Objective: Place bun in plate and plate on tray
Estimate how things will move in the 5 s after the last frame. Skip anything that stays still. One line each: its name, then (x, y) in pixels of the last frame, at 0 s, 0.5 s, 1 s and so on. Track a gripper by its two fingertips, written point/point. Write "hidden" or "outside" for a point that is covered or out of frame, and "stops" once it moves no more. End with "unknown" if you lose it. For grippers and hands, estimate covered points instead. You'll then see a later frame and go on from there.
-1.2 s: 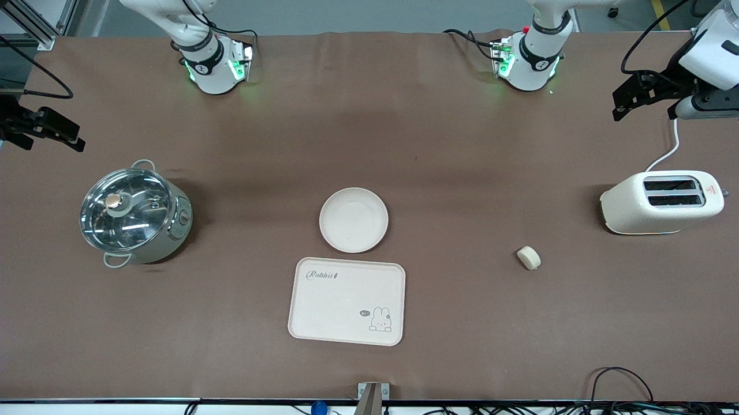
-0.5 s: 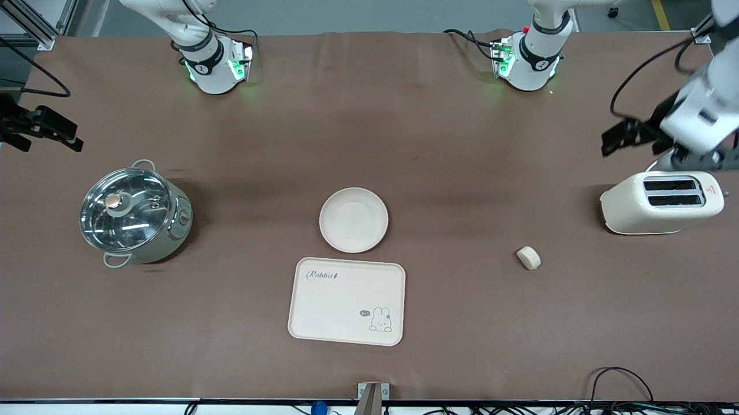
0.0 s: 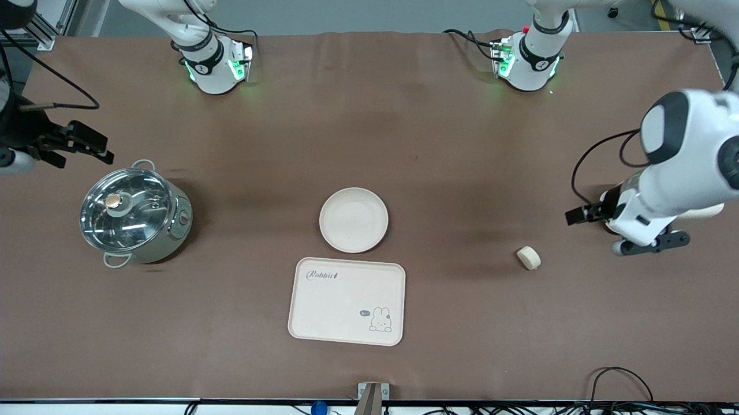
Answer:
small white bun: (529, 257) (529, 257) (529, 257) (479, 245) (427, 232) (381, 221) (367, 223) (366, 229) (367, 255) (358, 293) (347, 304)
round white plate: (353, 219) (353, 219) (353, 219) (353, 219) (353, 219) (353, 219) (353, 219) (354, 222) (355, 249) (345, 286) (336, 298)
robot's left gripper: (570, 222)/(606, 215) (529, 251)/(556, 236) (520, 265)/(543, 249) (520, 261)/(530, 254) (460, 252)/(466, 247) (379, 220)/(386, 215) (364, 223)/(375, 216) (355, 231)/(378, 215) (454, 241)/(487, 223) (570, 200)/(617, 190) (629, 143)/(684, 141)
robot's right gripper: (67, 164)/(111, 160) (164, 200)/(192, 197) (259, 214)/(283, 212) (308, 213)/(331, 213) (314, 214)/(331, 213) (324, 215)/(325, 215) (324, 215)/(325, 215) (324, 215)/(325, 215) (325, 240)/(326, 240) (315, 281)/(316, 281) (306, 288)/(307, 288)

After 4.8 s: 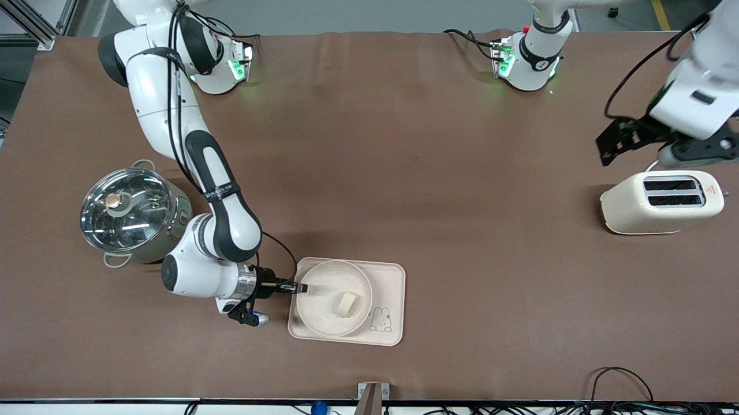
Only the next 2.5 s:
robot's left gripper: (606, 161)/(659, 156) (626, 123)/(679, 122) (621, 119)/(673, 119) stops
robot's right gripper: (303, 288)/(305, 289) (307, 289)/(309, 289) (308, 288)/(320, 291) (283, 272)/(309, 276) (206, 244)/(245, 244) (77, 191)/(121, 195)

